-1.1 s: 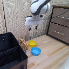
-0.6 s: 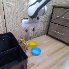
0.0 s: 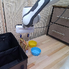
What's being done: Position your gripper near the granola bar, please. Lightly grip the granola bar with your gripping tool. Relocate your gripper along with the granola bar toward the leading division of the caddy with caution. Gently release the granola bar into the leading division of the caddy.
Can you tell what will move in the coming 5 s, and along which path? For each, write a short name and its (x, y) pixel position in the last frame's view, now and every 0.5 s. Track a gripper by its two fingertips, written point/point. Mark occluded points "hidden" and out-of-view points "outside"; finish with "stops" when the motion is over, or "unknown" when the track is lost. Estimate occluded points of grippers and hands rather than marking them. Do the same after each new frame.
yellow granola bar box: (24, 45) (24, 45) (24, 45) (24, 45) (24, 44) (23, 42) (24, 38) (23, 32) (24, 26) (22, 27) (20, 27)
gripper: (28, 36)/(21, 37) (25, 40)/(19, 41) (25, 42)/(20, 43) (26, 43)/(20, 45) (24, 44)/(21, 44) (23, 43)/(21, 43) (23, 35)/(21, 35) (24, 30)/(22, 29) (25, 24)/(23, 24) (24, 24)/(22, 24) (24, 25)/(22, 24)

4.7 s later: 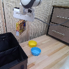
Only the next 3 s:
yellow granola bar box: (21, 28) (20, 26) (17, 28) (13, 32) (10, 38) (9, 44) (11, 50)
gripper: (24, 25)/(22, 25) (24, 24)/(22, 23) (21, 26)/(19, 25) (18, 29)/(16, 28) (16, 34)/(14, 33) (16, 39)/(14, 38) (17, 46)/(15, 45)

